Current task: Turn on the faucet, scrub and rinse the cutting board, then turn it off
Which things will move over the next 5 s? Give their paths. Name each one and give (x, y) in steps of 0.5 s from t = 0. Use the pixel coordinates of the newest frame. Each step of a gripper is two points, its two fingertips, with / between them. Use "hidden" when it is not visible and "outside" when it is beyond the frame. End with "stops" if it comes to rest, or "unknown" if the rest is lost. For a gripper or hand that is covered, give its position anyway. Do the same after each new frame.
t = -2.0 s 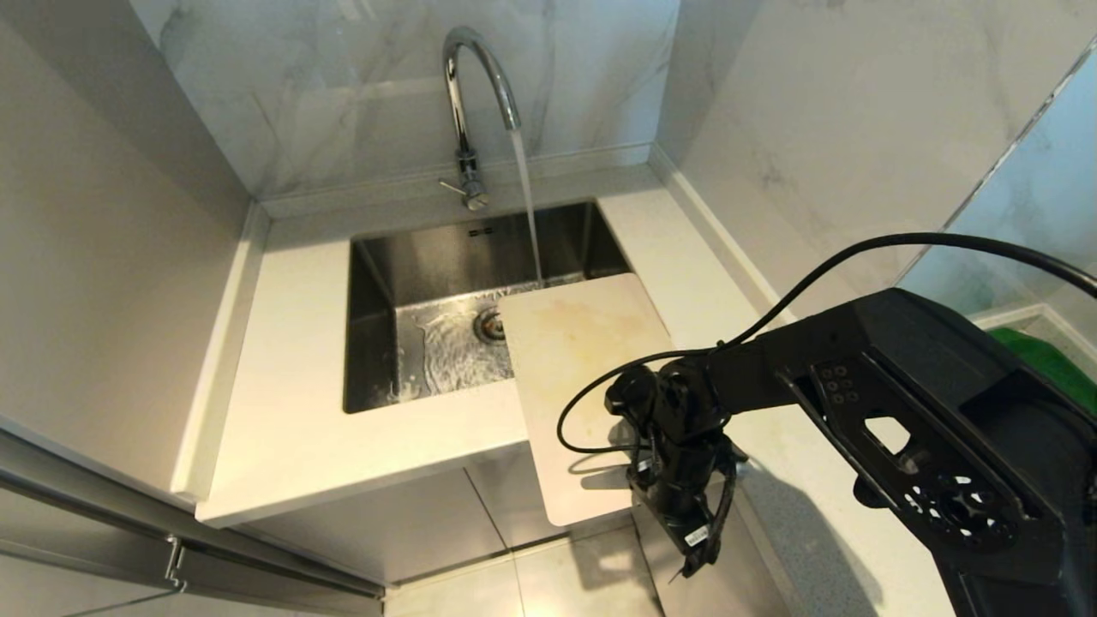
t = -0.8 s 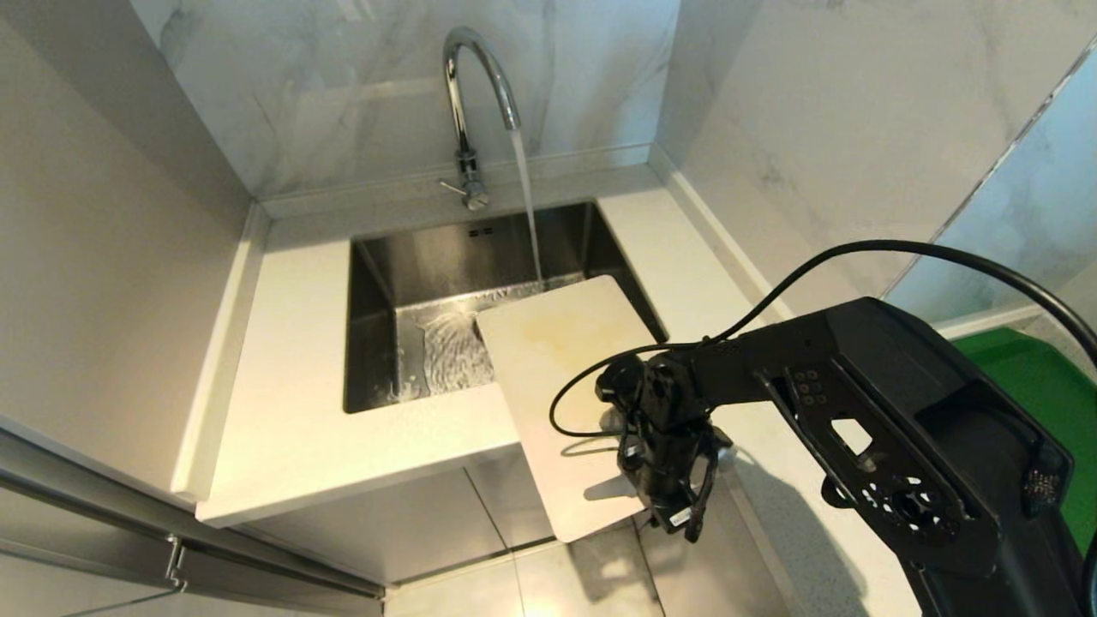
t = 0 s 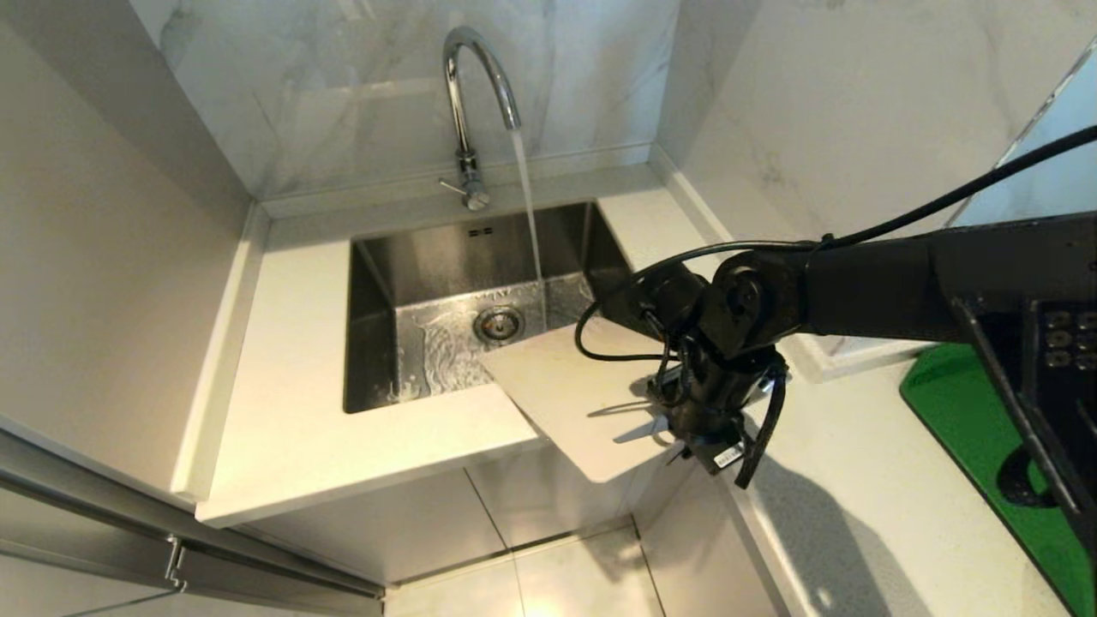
beige cutting board: (600, 391) (604, 384) (607, 367) (621, 355) (639, 332) (636, 298) (625, 260) (637, 249) (638, 249) (642, 258) (646, 270)
robot's right gripper: (679, 440)/(689, 452) (702, 407)/(714, 417) (703, 366)/(715, 376) (716, 346)/(728, 354) (737, 315)/(747, 323) (757, 272)/(765, 278) (730, 225)/(735, 233) (739, 215)/(743, 223) stops

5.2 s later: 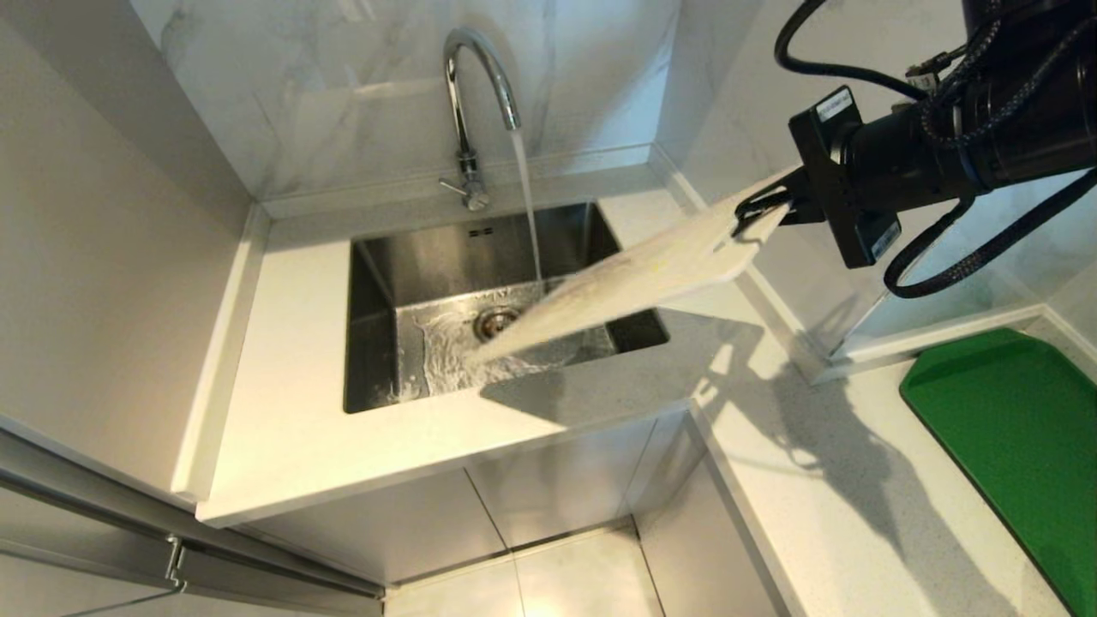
beige cutting board: (648, 274) (655, 299) (655, 297) (644, 291) (616, 287) (582, 293) (554, 303) (543, 314) (537, 320) (546, 316) (571, 316)
robot's right gripper: (743, 214)/(746, 221) (744, 222)/(747, 229) (739, 221)/(742, 229) (732, 222)/(736, 229) (694, 220)/(697, 226) (660, 226)/(662, 231) (623, 253)/(625, 258) (598, 270)/(601, 275) (595, 274)/(597, 279) (602, 264)/(605, 269) (643, 247)/(646, 253)

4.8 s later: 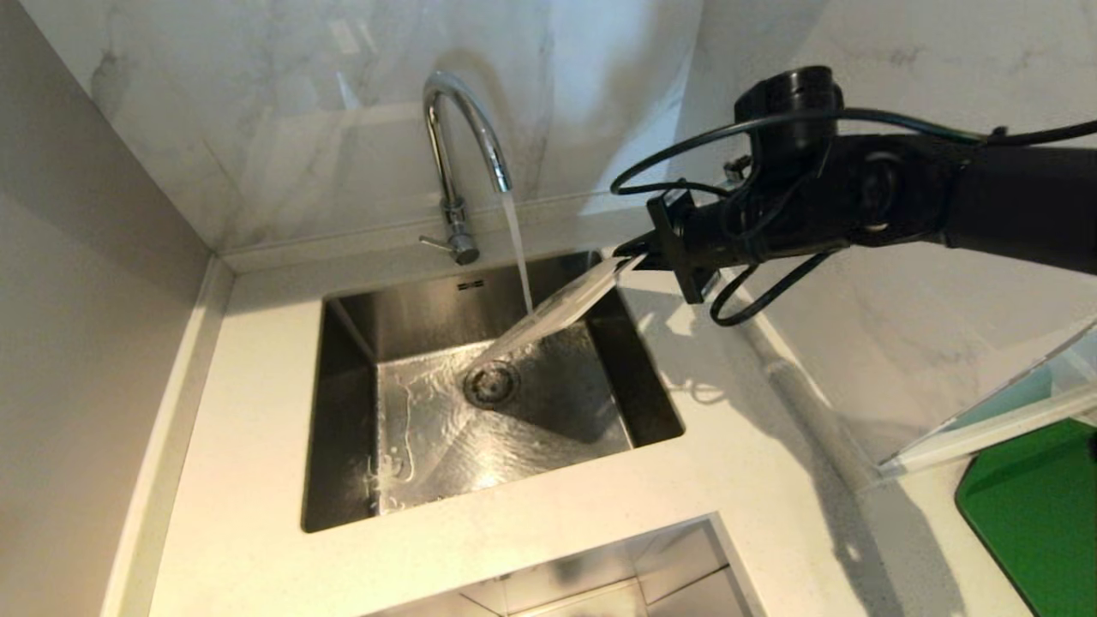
beige cutting board: (554, 314) (597, 318) (642, 317) (676, 341) (706, 418) (693, 412) (674, 392) (672, 384) (668, 364) (643, 346) (633, 343)
yellow and green sponge: hidden hidden hidden hidden hidden hidden hidden (12, 564) (152, 408) (348, 293) (468, 270)
robot's left gripper: outside outside outside outside outside outside outside (3, 508)/(6, 510) (153, 372)/(155, 373) (366, 259)/(368, 259) (497, 244)/(499, 243)
robot's right gripper: (619, 253)/(622, 259) (688, 229)/(691, 237) (733, 242)/(736, 251) (765, 255)/(769, 265) (770, 356)/(776, 363) (736, 321)/(741, 326) (732, 320)/(737, 326) (734, 318)/(739, 324) (729, 288)/(734, 295) (719, 278)/(724, 284) (705, 276)/(709, 283)

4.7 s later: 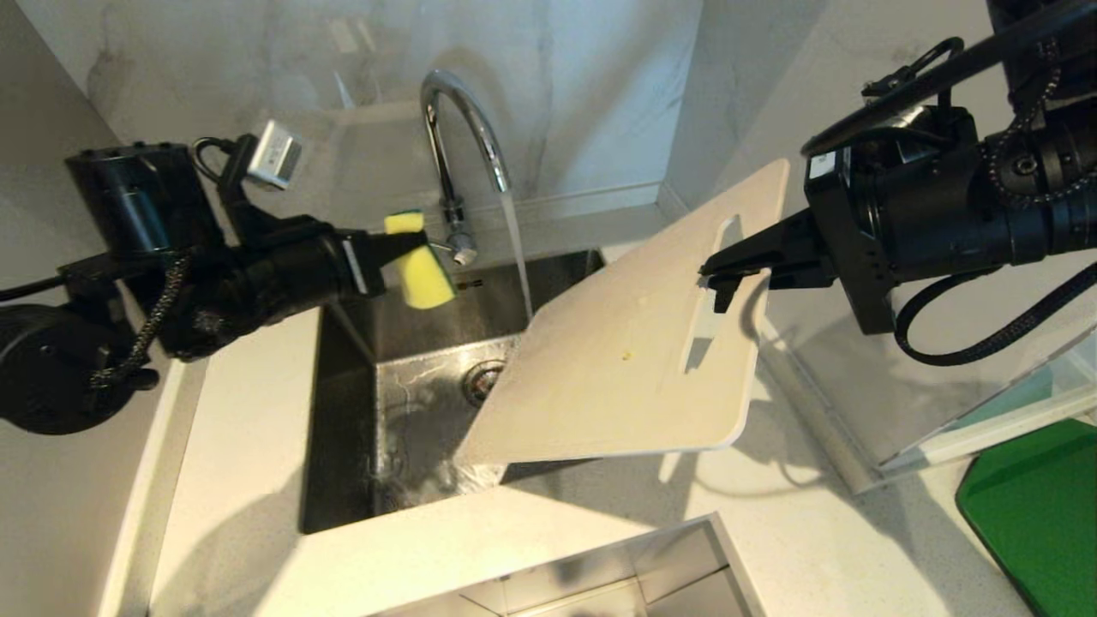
yellow and green sponge: (418, 260) (493, 275) (567, 290) (567, 332) (559, 408) (540, 370) (522, 332) (511, 308) (526, 339) (542, 371) (490, 408)
robot's left gripper: (420, 248)/(422, 248) (525, 248)/(526, 248) (570, 275)/(572, 275) (576, 315)/(578, 315) (570, 394)/(572, 394) (493, 401)/(495, 402) (448, 371)/(449, 371) (531, 280)/(533, 279) (598, 278)/(599, 277) (568, 357)/(570, 357) (495, 411)/(496, 412)
robot's right gripper: (710, 269)/(714, 276) (703, 280)/(707, 287) (701, 272)/(706, 278) (696, 260)/(700, 266) (694, 253)/(698, 260) (694, 250)/(699, 257) (699, 248)/(703, 256) (708, 251)/(712, 258) (707, 250)/(712, 257) (704, 240)/(709, 249) (703, 239)/(708, 248)

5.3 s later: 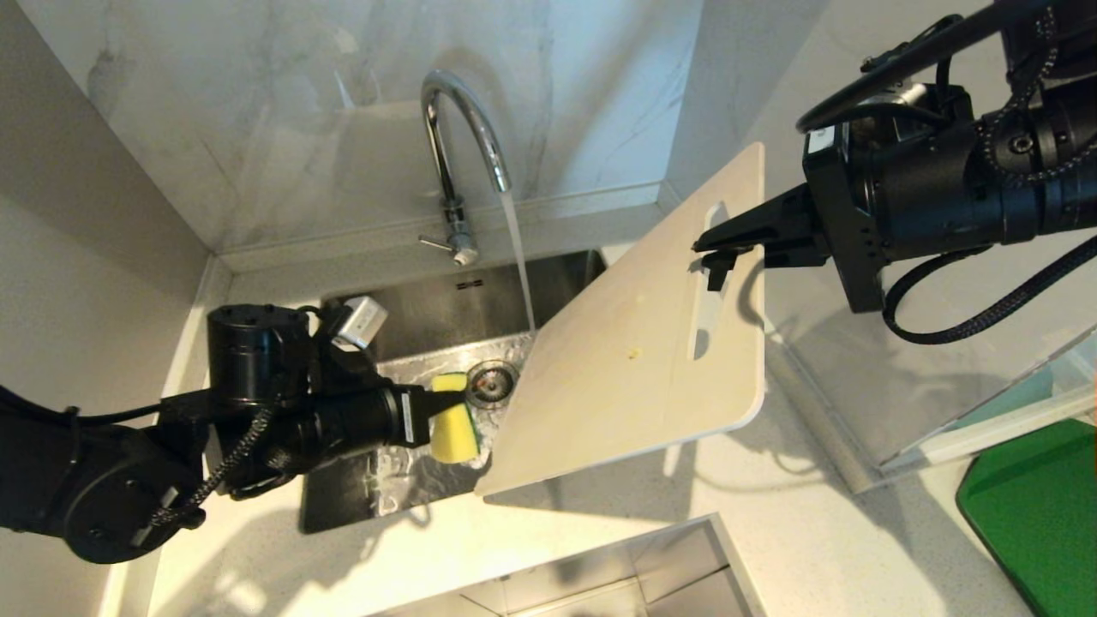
beige cutting board: (631, 344) (627, 348) (624, 348) (627, 348) (631, 354) (636, 361) (640, 368) (639, 373) (636, 373) stops
yellow and green sponge: (453, 418) (375, 392) (363, 382) (381, 399) (357, 402) (324, 400) (298, 396) (276, 392) (261, 396) stops
robot's left gripper: (461, 404)/(462, 404) (389, 371)/(391, 371) (381, 363)/(383, 363) (395, 387)/(397, 387) (379, 379)/(381, 379) (341, 384)/(343, 384) (308, 382)/(311, 382) (286, 382)/(288, 382) (267, 389)/(270, 389) (240, 392)/(281, 390) (230, 388)/(290, 385)
robot's right gripper: (702, 245)/(707, 254) (697, 249)/(701, 258) (694, 251)/(699, 260) (697, 250)/(702, 259) (702, 257)/(707, 265) (708, 259)/(713, 268) (712, 267)/(718, 276) (711, 272)/(716, 280) (705, 276)/(711, 285) stops

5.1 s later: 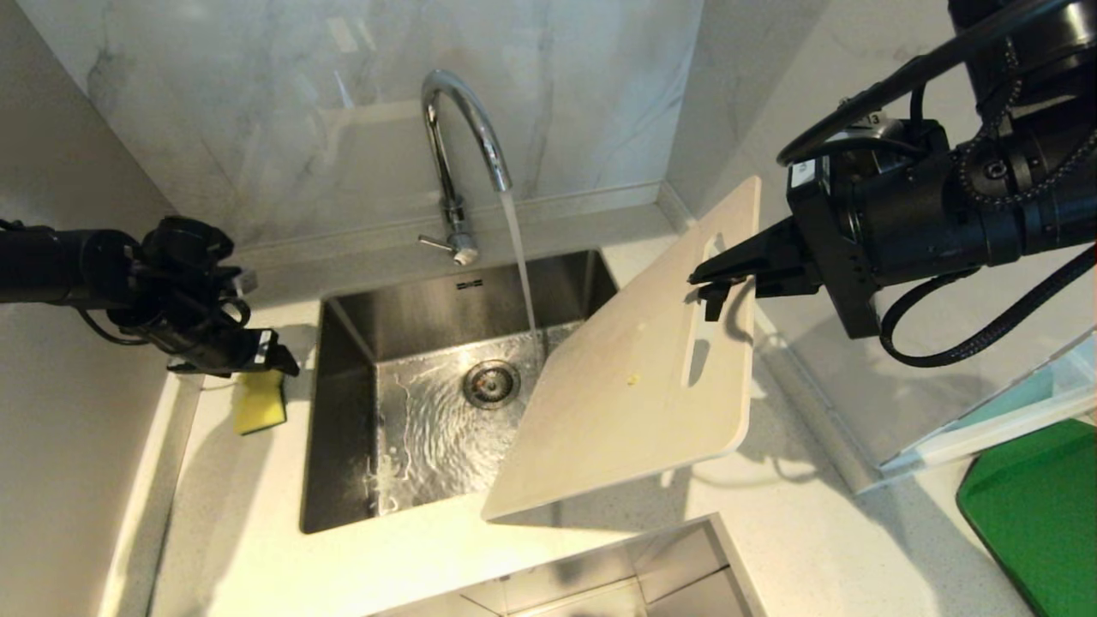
beige cutting board: (629, 370) (626, 362) (627, 361) (628, 358) (631, 354) (633, 352) (635, 353) (641, 356) (649, 362) (657, 368) (663, 372)
robot's left gripper: (234, 382)/(296, 380) (287, 356)/(333, 359) (313, 361)/(314, 361) (287, 373)/(288, 373) (230, 382)/(232, 382) (126, 418)/(128, 418) (17, 502)/(19, 502) outside outside outside outside
robot's right gripper: (697, 278)/(703, 286) (694, 268)/(699, 276) (695, 265)/(700, 274) (696, 264)/(701, 272) (699, 259)/(704, 268) (704, 256)/(709, 265) (709, 254)/(714, 264) (716, 257)/(721, 266) (728, 262)/(733, 272) (739, 263)/(744, 273) (737, 266)/(742, 276)

